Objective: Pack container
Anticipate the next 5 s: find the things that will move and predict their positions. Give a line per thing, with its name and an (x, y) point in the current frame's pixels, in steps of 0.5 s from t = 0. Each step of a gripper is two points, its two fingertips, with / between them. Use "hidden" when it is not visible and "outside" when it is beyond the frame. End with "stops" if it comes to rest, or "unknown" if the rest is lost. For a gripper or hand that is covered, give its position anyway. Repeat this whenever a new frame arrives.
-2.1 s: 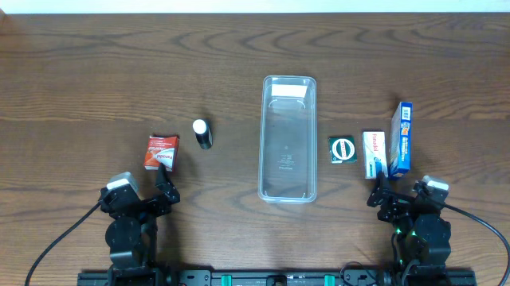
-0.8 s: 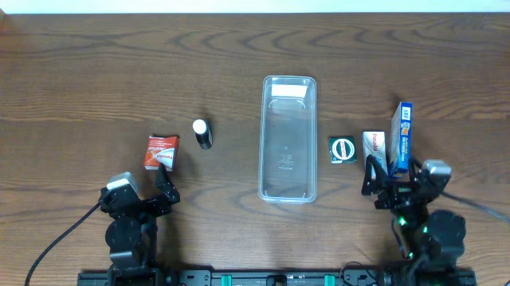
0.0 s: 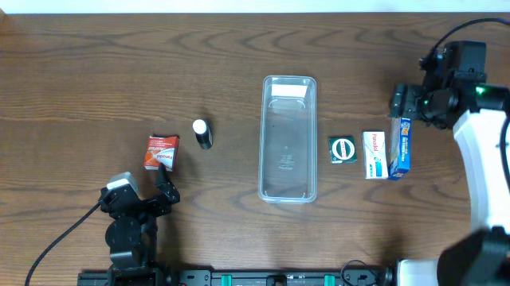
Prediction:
blue and white box: (401, 141) (401, 141) (401, 140) (402, 136) (363, 84) (296, 90) (284, 99) (273, 102) (266, 116) (253, 121) (250, 122)
clear plastic container: (288, 139) (288, 139) (288, 139) (288, 139) (288, 139) (287, 137) (283, 127) (269, 121) stops
robot's right gripper: (394, 103)/(428, 109) (397, 125)/(423, 132) (400, 128)/(416, 132) (401, 132)/(408, 134) (360, 82)/(365, 82) (291, 91)/(298, 92) (283, 98)/(289, 100) (274, 104)/(279, 106) (267, 117)/(273, 119) (265, 108)/(274, 110) (250, 105)/(250, 105)

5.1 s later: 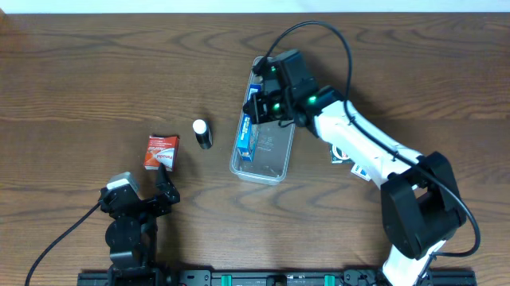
blue and white box: (250, 122) (250, 122) (250, 122) (253, 124) (266, 132) (269, 133) (269, 133) (269, 133) (270, 131) (271, 124) (272, 118)
robot's right gripper: (244, 109)/(244, 109) (260, 117)/(260, 117) (265, 106)/(265, 106) (241, 114)/(241, 114) (268, 122)/(268, 122) (255, 131)/(255, 131) (260, 159)/(260, 159) (255, 165)/(255, 165) (256, 169)/(256, 169) (260, 170)/(260, 170) (261, 152)/(261, 152)

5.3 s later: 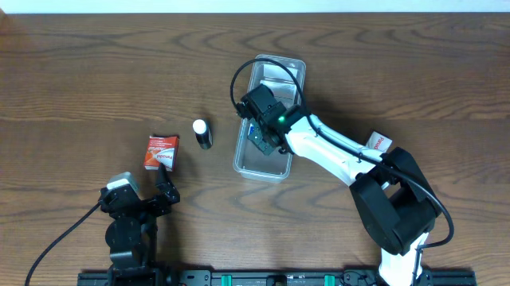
blue and white box: (273, 114) (273, 113) (273, 112) (274, 109) (276, 102) (275, 101) (270, 103) (263, 108) stops
robot's right gripper: (266, 132)/(266, 132) (267, 129)/(267, 129) (250, 151)/(250, 151) (257, 140)/(257, 140) (269, 128)/(271, 126) (280, 131)/(297, 126) (295, 129)/(300, 129) (290, 135)/(292, 135) (283, 140)/(293, 140) (325, 103)/(363, 107) (375, 138)/(405, 151)

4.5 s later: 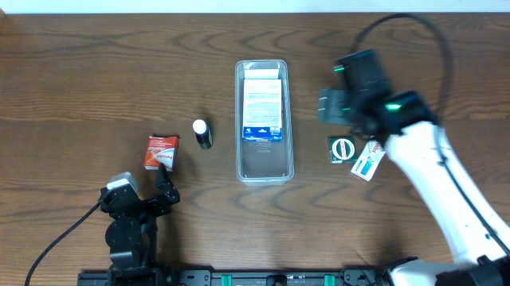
white Panadol box: (371, 156) (371, 156) (371, 156) (363, 149) (319, 115) (280, 89) (256, 94) (251, 97) stops
robot's right gripper: (325, 103)/(363, 107) (375, 138)/(405, 151) (362, 146)/(386, 161) (364, 153)/(376, 160) (349, 96)/(362, 101) (261, 90)/(276, 89) (240, 86)/(261, 84) (247, 95)/(257, 94) (324, 99)/(362, 102) (331, 141)/(368, 142) (326, 153)/(352, 152)

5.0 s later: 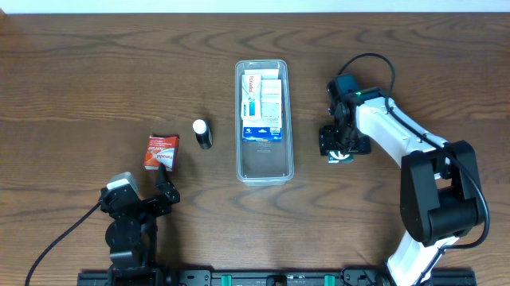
small green box with white ring: (340, 149) (335, 126) hidden (272, 106) stops
robot's left gripper: (123, 177)/(161, 166) (123, 177)/(161, 166) (123, 177)/(161, 166) (123, 177)/(161, 166) (123, 177)/(161, 166) (123, 177)/(161, 166) (123, 177)/(161, 166) (116, 171)/(156, 159) (109, 126)/(154, 120) (126, 134)/(165, 132) (141, 150)/(177, 151)
robot's right gripper: (326, 153)/(352, 152) (324, 123)/(344, 123) (260, 77)/(283, 73) (253, 102)/(277, 100) (256, 100)/(274, 100) (293, 55)/(329, 57) (374, 52)/(420, 66) (374, 57)/(420, 70) stops

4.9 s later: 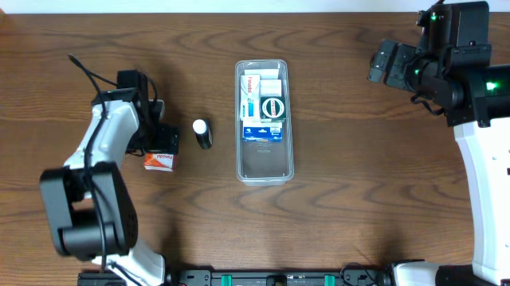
red Panadol box: (161, 153) (157, 153) (162, 143) (211, 108) (254, 131) (274, 150) (279, 159) (279, 161) (276, 162) stops
robot's left gripper: (139, 147)/(175, 148) (150, 150)/(171, 151) (138, 140)/(161, 140) (217, 94)/(242, 99) (257, 131)/(280, 131) (271, 145)/(293, 146) (265, 146)/(302, 147) (246, 141)/(285, 140) (195, 114)/(236, 110) (190, 125)/(215, 121) (195, 123)/(215, 120)

